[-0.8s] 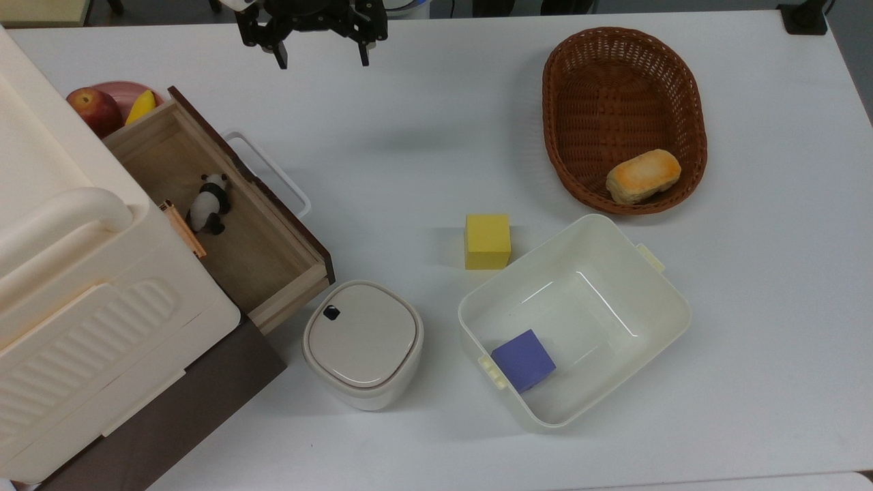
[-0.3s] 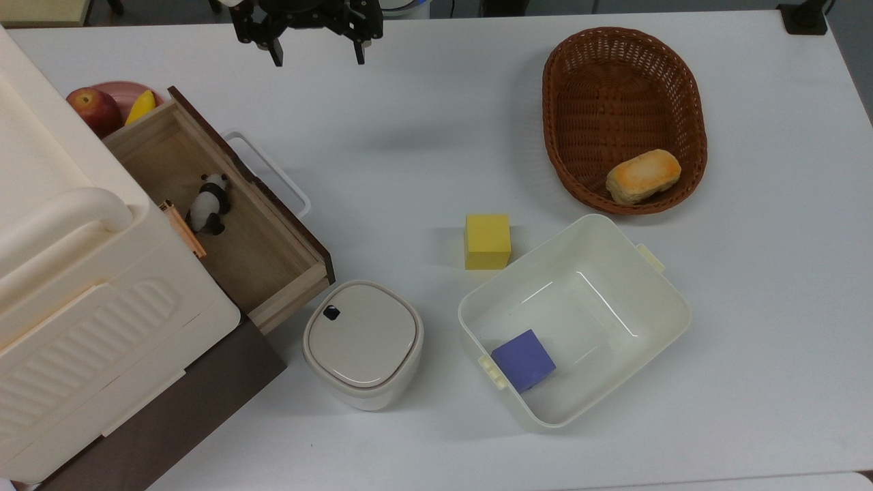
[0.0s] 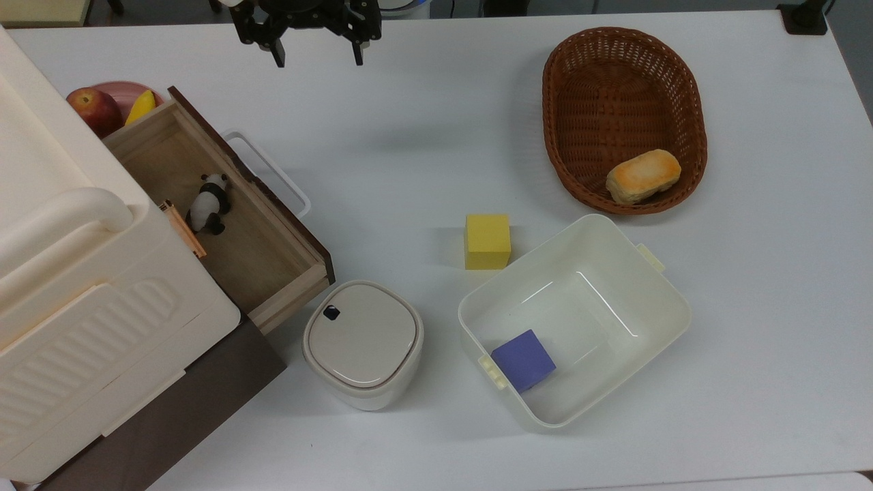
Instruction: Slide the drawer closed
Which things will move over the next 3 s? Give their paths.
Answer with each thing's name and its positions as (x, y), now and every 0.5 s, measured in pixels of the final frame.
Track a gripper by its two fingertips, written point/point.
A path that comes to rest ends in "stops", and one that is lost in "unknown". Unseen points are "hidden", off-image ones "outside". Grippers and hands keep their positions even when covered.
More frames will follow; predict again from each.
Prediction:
wooden drawer with white handle: (201, 222) (201, 222) (201, 222) (201, 222) (173, 241) (134, 270) (123, 278)
gripper: (285, 61)/(359, 59) (313, 68)/(338, 68) (338, 88)/(339, 88) (323, 151)/(324, 152) (283, 183)/(283, 184) (207, 204)/(208, 204) (207, 204)/(207, 204)

